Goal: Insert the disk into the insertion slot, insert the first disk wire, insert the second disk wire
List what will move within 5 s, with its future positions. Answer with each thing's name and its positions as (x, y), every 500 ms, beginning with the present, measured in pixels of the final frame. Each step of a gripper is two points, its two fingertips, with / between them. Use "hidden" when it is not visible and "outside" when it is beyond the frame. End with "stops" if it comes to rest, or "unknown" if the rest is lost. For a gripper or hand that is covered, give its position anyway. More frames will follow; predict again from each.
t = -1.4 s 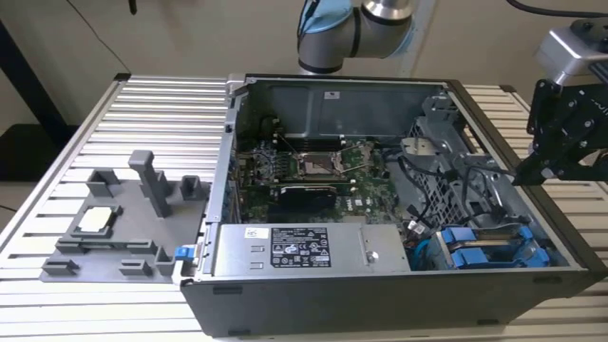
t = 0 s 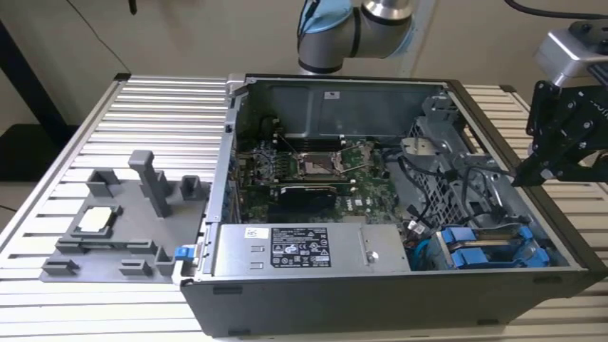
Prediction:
black disk data cable: (480, 181) (479, 182) (478, 184) (478, 186) (478, 188) (478, 190) (478, 192) stops
gripper: (525, 173)/(530, 180) (523, 178)/(527, 185) (521, 182)/(525, 188) (519, 189)/(523, 195) (517, 196)/(521, 203) (514, 202)/(518, 209) (512, 206)/(516, 213) (512, 211)/(516, 218) (513, 216)/(517, 222) stops

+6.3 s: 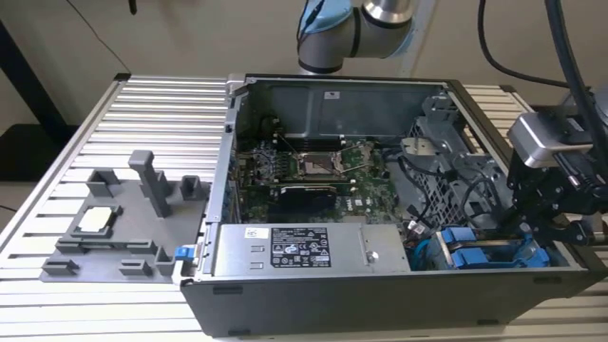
gripper: (509, 221)/(513, 227) (507, 223)/(511, 230) (506, 223)/(511, 231) (513, 212)/(520, 225) (523, 201)/(530, 213) (531, 191)/(539, 204) (530, 190)/(538, 202) (522, 180)/(530, 192) (511, 169)/(519, 181) (493, 165)/(499, 176) (474, 162)/(479, 173)

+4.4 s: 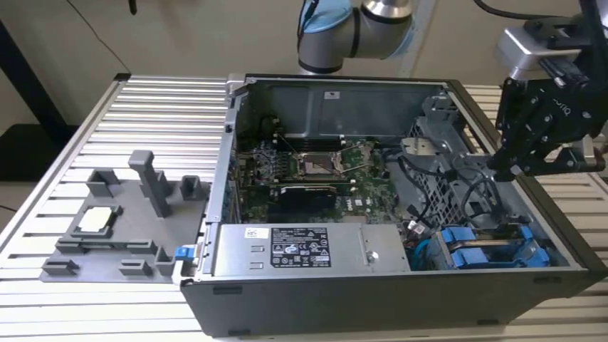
gripper: (497, 166)/(503, 177) (477, 163)/(483, 173) (459, 160)/(464, 170) (446, 159)/(451, 170) (442, 161)/(447, 171) (438, 161)/(443, 171) (438, 164)/(444, 174) (439, 168)/(446, 178) (442, 169)/(449, 179) stops

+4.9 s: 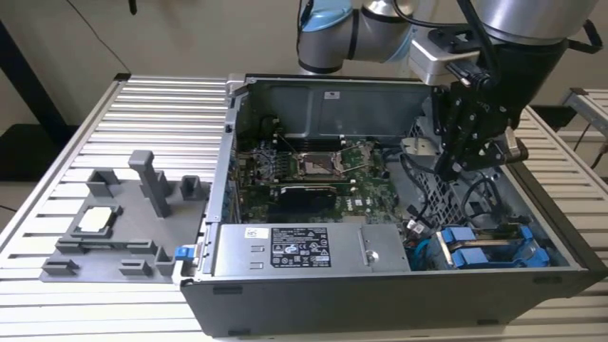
black disk power cable: (422, 175) (422, 175) (424, 177) (428, 181) (434, 184) (440, 187) (443, 188) (446, 190) stops
gripper: (443, 171)/(450, 179) (445, 173)/(448, 177) (447, 177)/(450, 180) (453, 186)/(456, 190) (461, 195)/(463, 198) (468, 203)/(471, 207) (475, 211)/(478, 215) (481, 214)/(484, 218) (484, 211)/(487, 214) (479, 200)/(482, 204) (481, 205)/(484, 209)

